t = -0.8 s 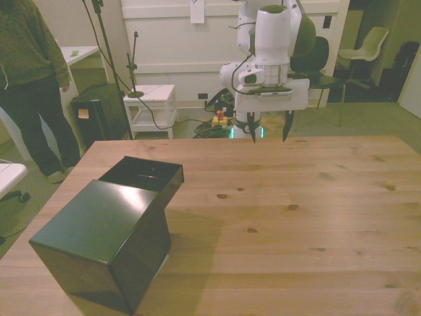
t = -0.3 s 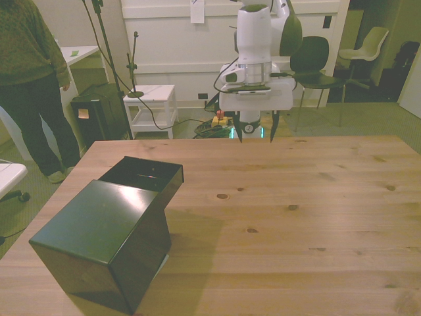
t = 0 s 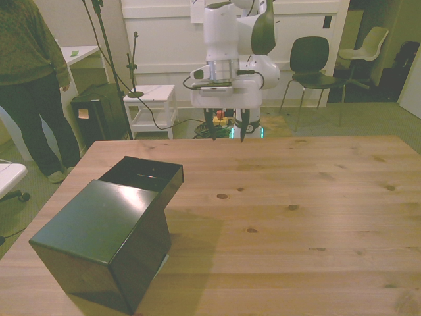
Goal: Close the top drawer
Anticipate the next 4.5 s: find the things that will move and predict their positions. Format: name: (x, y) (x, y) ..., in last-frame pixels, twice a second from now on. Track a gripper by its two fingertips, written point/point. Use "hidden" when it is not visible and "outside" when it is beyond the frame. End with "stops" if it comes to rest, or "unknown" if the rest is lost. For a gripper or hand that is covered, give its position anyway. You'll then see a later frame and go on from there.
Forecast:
black top drawer: (136, 188) (136, 188) (136, 188) (136, 188) (136, 188) (136, 189) (132, 194) (122, 205) (111, 216) (105, 223)
gripper: (216, 138)/(241, 139) (183, 152)/(208, 157) (171, 167)/(197, 174) (172, 168)/(194, 174) (177, 173)/(186, 176) (179, 176)/(179, 176) (169, 173)/(169, 173) (152, 174)/(152, 174) (143, 184)/(143, 184) (137, 191)/(137, 191)

